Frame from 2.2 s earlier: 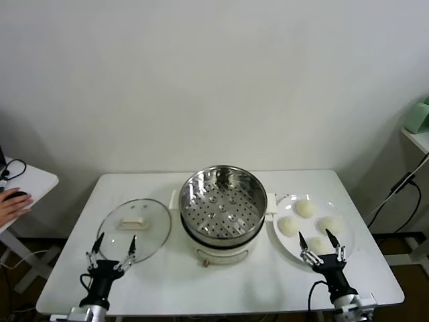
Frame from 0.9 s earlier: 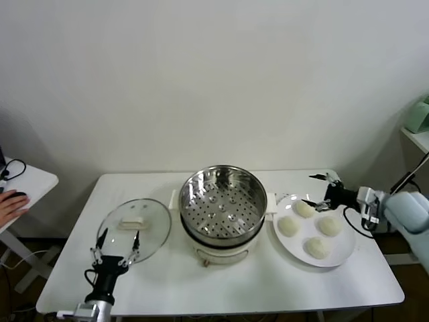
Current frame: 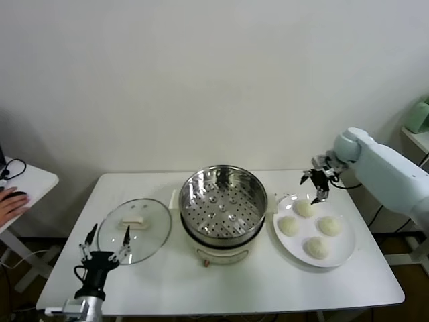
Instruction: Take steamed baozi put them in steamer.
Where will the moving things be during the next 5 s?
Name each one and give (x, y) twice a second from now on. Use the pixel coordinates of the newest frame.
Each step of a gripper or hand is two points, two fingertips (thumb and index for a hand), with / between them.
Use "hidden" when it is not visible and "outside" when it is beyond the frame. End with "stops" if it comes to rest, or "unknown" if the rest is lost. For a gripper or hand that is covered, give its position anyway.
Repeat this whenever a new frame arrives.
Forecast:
white baozi: (305, 208) (305, 208) (305, 208) (305, 208) (299, 201) (276, 171) (256, 150) (242, 172) (231, 189) (229, 189) (226, 189)
robot's left gripper: (94, 227)/(125, 228) (89, 230)/(120, 230) (85, 233)/(117, 232) (84, 232)/(116, 232) (82, 234)/(115, 233) (83, 234)/(116, 234) (89, 230)/(120, 231) (87, 230)/(119, 231) (88, 230)/(120, 230) (85, 231)/(117, 231) (84, 232)/(116, 231)
robot's right gripper: (300, 188)/(310, 208) (301, 196)/(312, 215) (300, 199)/(311, 218) (301, 203)/(309, 218) (297, 193)/(306, 208) (273, 154)/(289, 166) (232, 156)/(253, 161) (222, 183)/(242, 185) (222, 192)/(241, 193) (216, 192)/(235, 192) (213, 194)/(237, 194)

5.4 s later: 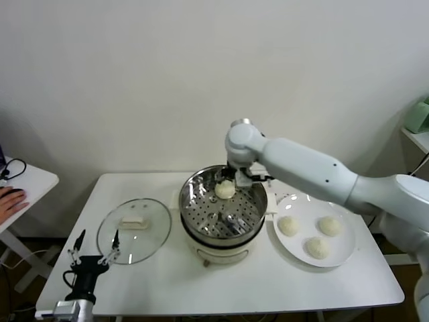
white baozi: (288, 225) (288, 225) (288, 225) (288, 225) (288, 225) (288, 225) (288, 223) (288, 206) (273, 174) (233, 187) (209, 196)
robot's right gripper: (224, 181)/(250, 183) (270, 169)/(290, 188) (294, 193)/(307, 215) (289, 211)/(298, 232) (285, 214)/(293, 235) (285, 218)/(291, 237) (285, 217)/(291, 234) (288, 194)/(293, 211) (263, 159)/(267, 176) (221, 181)/(226, 198) (199, 197)/(203, 214)

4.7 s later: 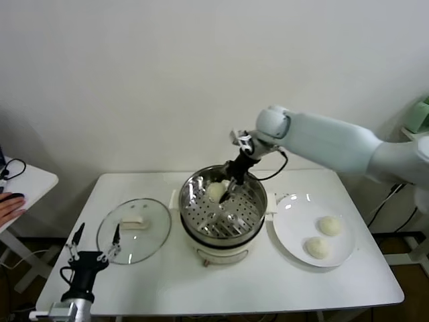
white baozi: (217, 192) (205, 200) (201, 205) (202, 208) stops
white baozi: (318, 248) (318, 248) (318, 248) (318, 248) (318, 248) (318, 248) (318, 248) (318, 248) (317, 244) (317, 237) (316, 229)
human hand: (1, 195)/(11, 193) (1, 195)/(12, 193) (1, 194)/(12, 193) (1, 193)/(14, 192) (1, 192)/(19, 189) stops
robot's right gripper: (210, 192)/(214, 209) (197, 197)/(201, 214) (200, 199)/(204, 216) (199, 200)/(205, 221) (212, 187)/(221, 209) (261, 177)/(275, 200) (299, 202)/(314, 225) (308, 227)/(323, 250) (309, 237)/(324, 259) (309, 240)/(322, 259) (308, 232)/(322, 250)

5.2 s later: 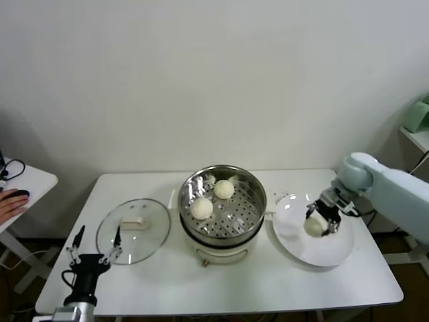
white baozi: (316, 226) (279, 181) (239, 193) (228, 223) (231, 225) (227, 228) stops
robot's left gripper: (82, 229)/(116, 229) (84, 229)/(118, 230) (87, 229)/(121, 230) (88, 233)/(122, 235) (90, 236)/(124, 238) (91, 237)/(124, 239) (88, 237)/(122, 239) (89, 236)/(122, 237) (89, 228)/(122, 229) (88, 227)/(122, 228) (87, 225)/(120, 225)
robot's right gripper: (303, 214)/(319, 231) (265, 169)/(287, 177) (223, 202)/(247, 200) (215, 230)/(238, 225) (218, 231)/(240, 226) (215, 235)/(237, 228) (212, 234)/(239, 226) (221, 207)/(249, 204) (264, 176)/(286, 196) (311, 187)/(324, 209) (327, 208)/(339, 230)

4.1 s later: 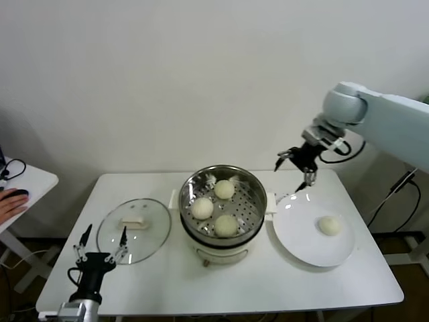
white baozi: (329, 225) (329, 225) (329, 225) (329, 225) (328, 224) (317, 203) (300, 168) (264, 163) (255, 175) (251, 191) (248, 203)
robot's left gripper: (89, 228)/(122, 229) (89, 225)/(122, 226) (86, 226)/(120, 226) (86, 228)/(119, 228) (86, 229)/(119, 228) (85, 228)/(118, 228) (93, 223)/(126, 225) (96, 215)/(129, 219) (97, 212)/(130, 217) (99, 213)/(132, 218) (100, 214)/(133, 218)
robot's right gripper: (276, 174)/(295, 196) (316, 193)/(329, 215) (327, 211)/(339, 233) (323, 215)/(334, 236) (323, 218)/(331, 235) (319, 207)/(326, 223) (296, 164)/(300, 180) (262, 155)/(266, 171) (240, 179)/(244, 195) (241, 193)/(246, 209) (245, 198)/(251, 215)

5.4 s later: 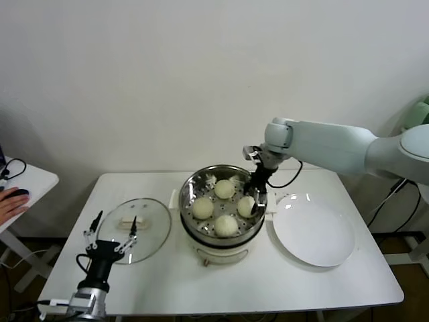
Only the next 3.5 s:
robot's left gripper: (99, 214)/(132, 218) (97, 213)/(130, 217) (96, 205)/(129, 208) (96, 205)/(130, 208) (93, 210)/(126, 213) (87, 215)/(121, 216) (85, 217)/(118, 218) (83, 217)/(116, 217)
robot's right gripper: (244, 196)/(251, 216) (242, 181)/(249, 202) (245, 159)/(249, 183) (259, 151)/(254, 176) (274, 151)/(259, 173) (293, 180)/(269, 193) (309, 219)/(282, 225) (318, 229)/(291, 232)

